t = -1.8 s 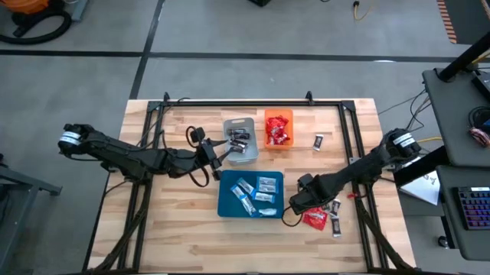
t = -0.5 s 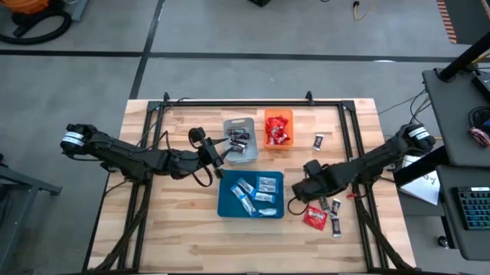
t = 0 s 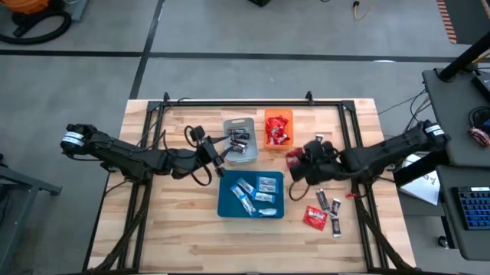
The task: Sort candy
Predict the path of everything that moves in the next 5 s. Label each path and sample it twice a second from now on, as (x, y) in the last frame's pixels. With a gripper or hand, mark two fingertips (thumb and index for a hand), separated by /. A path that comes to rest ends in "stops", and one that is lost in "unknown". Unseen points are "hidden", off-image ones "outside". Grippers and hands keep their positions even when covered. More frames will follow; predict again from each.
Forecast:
red candy packet: (296, 157) (282, 158) (283, 159) (291, 163) (299, 167) (301, 166) (303, 166) (304, 166) (305, 165) (294, 143) (283, 136)
robot's left gripper: (229, 137)/(233, 144) (229, 136)/(233, 143) (229, 137)/(233, 144) (229, 137)/(233, 144) (224, 137)/(227, 144) (221, 147)/(223, 153) (214, 146)/(216, 152) (214, 147)/(216, 153) (213, 146)/(216, 152) (214, 145)/(217, 151) (217, 144)/(220, 150)
robot's right gripper: (297, 155)/(297, 155) (289, 143)/(289, 143) (287, 157)/(287, 157) (293, 162)/(293, 162) (309, 162)/(309, 162) (306, 166)/(306, 166) (301, 170)/(310, 167) (297, 169)/(308, 165) (303, 166)/(303, 166) (295, 150)/(295, 150) (282, 122)/(282, 122)

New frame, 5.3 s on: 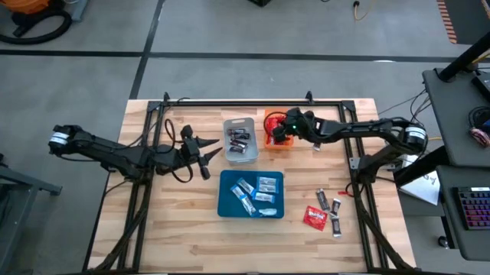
brown chocolate bar: (318, 142) (318, 142) (318, 142) (318, 142) (318, 142) hidden hidden hidden hidden hidden (236, 144)
robot's right gripper: (283, 121)/(283, 121) (278, 124)/(282, 123) (278, 131)/(283, 127) (297, 117)/(304, 114) (319, 134)/(328, 131) (313, 139)/(322, 139) (318, 141)/(320, 141) (316, 128)/(317, 128) (286, 116)/(287, 116) (249, 129)/(250, 128) (243, 132)/(243, 132)

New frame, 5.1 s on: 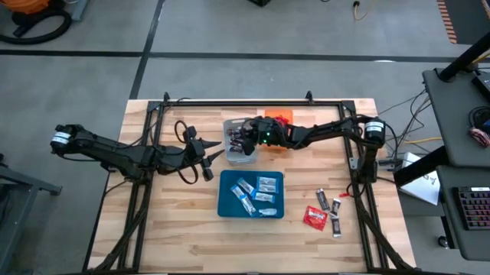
brown chocolate bar: (236, 144) (235, 146) (234, 147) (233, 150) (232, 153) stops
brown chocolate bar: (323, 200) (323, 200) (323, 200) (323, 200) (323, 200) (323, 200) (323, 200) (323, 200) (321, 198) (317, 195) (299, 178)
robot's right gripper: (242, 133)/(243, 132) (242, 136)/(242, 136) (243, 136)/(244, 135) (236, 140)/(237, 137) (244, 113)/(251, 104) (268, 131)/(274, 124) (313, 168)/(322, 162) (321, 191)/(330, 186) (315, 200)/(324, 196) (317, 197)/(318, 196) (312, 181)/(312, 181)

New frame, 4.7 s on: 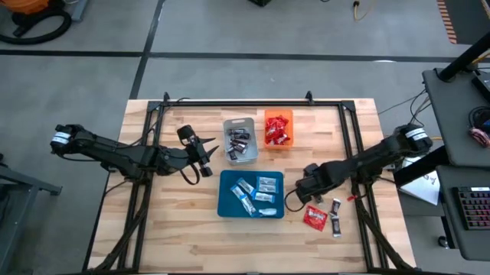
brown chocolate bar: (316, 194) (288, 167) (259, 141) (244, 134) (236, 135) stops
robot's left gripper: (215, 139)/(218, 145) (218, 139)/(220, 145) (224, 151)/(225, 157) (221, 135)/(223, 141) (218, 127)/(221, 133) (221, 133)/(223, 139) (231, 141)/(233, 147) (232, 151)/(233, 157) (231, 150)/(233, 156) (232, 150)/(233, 156) (233, 146)/(235, 153)
robot's right gripper: (315, 191)/(315, 191) (298, 168)/(298, 168) (260, 135)/(260, 135) (245, 123)/(245, 123) (243, 129)/(246, 124) (254, 139)/(258, 131) (291, 172)/(295, 164) (321, 202)/(327, 194) (316, 215)/(319, 207) (316, 207)/(316, 207) (306, 184)/(306, 184)

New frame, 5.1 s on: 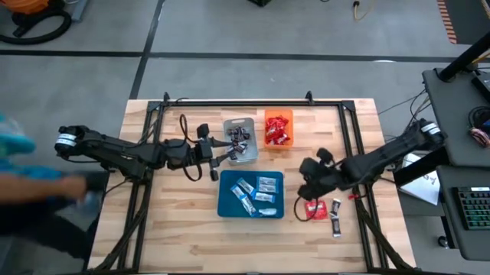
red candy packet: (316, 210) (316, 210) hidden (318, 210) (318, 210) (318, 210) hidden hidden hidden (324, 197) (324, 197)
passer-by's hand: (86, 186)/(83, 196) (140, 79)/(136, 89) (207, 43)/(200, 50) (272, 9)/(266, 16) outside outside outside outside outside outside outside
robot's left gripper: (234, 145)/(236, 151) (235, 144)/(236, 150) (241, 147)/(243, 153) (239, 151)/(240, 157) (232, 163)/(233, 170) (231, 168)/(231, 175) (231, 169)/(231, 176) (229, 178)/(229, 185) (227, 181)/(227, 187) (228, 173)/(228, 180) (228, 169)/(229, 176)
robot's right gripper: (301, 172)/(301, 172) (287, 187)/(287, 187) (319, 218)/(319, 218) (314, 219)/(315, 218) (310, 218)/(317, 213) (308, 217)/(316, 212) (308, 214)/(309, 213) (299, 196)/(299, 196) (294, 183)/(294, 183) (317, 193)/(318, 192) (314, 201)/(322, 192)

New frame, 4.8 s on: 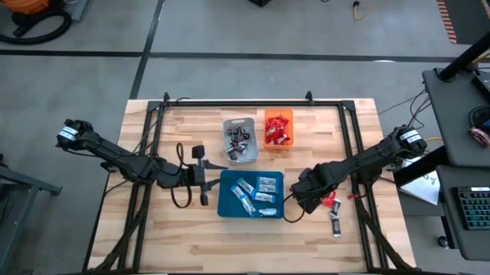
red candy packet: (324, 197) (325, 196) (326, 195) hidden hidden hidden (314, 174) (314, 174) (314, 173) (313, 170) (307, 160)
robot's left gripper: (228, 169)/(229, 176) (228, 169)/(228, 176) (228, 169)/(228, 176) (228, 170)/(229, 177) (226, 168)/(227, 175) (218, 161)/(219, 168) (213, 150)/(215, 157) (214, 141)/(216, 147) (213, 140)/(216, 146) (215, 143)/(218, 149) (217, 144)/(219, 150)
robot's right gripper: (316, 198)/(322, 193) (313, 202)/(321, 192) (313, 201)/(319, 191) (312, 195)/(312, 195) (305, 177)/(305, 177) (310, 167)/(310, 167) (314, 181)/(318, 178) (305, 177)/(315, 170) (305, 177)/(310, 173) (307, 171)/(307, 171) (304, 164)/(304, 164)

